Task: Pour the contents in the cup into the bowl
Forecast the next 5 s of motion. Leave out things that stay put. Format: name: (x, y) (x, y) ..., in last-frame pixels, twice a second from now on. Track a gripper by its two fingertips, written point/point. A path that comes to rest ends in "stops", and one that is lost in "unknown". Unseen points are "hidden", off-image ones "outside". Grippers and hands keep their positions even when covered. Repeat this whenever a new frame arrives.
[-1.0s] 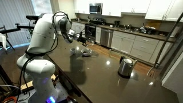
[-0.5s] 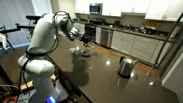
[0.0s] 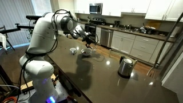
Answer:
clear glass cup: (93, 47) (95, 49) (97, 54) (98, 58) (97, 60) (97, 59) (96, 58) (95, 58) (96, 59) (96, 60) (97, 60)
gripper: (96, 46)/(92, 49) (99, 48)/(94, 50) (101, 54)/(96, 55) (101, 59)/(96, 58) (100, 61)/(95, 60) stops

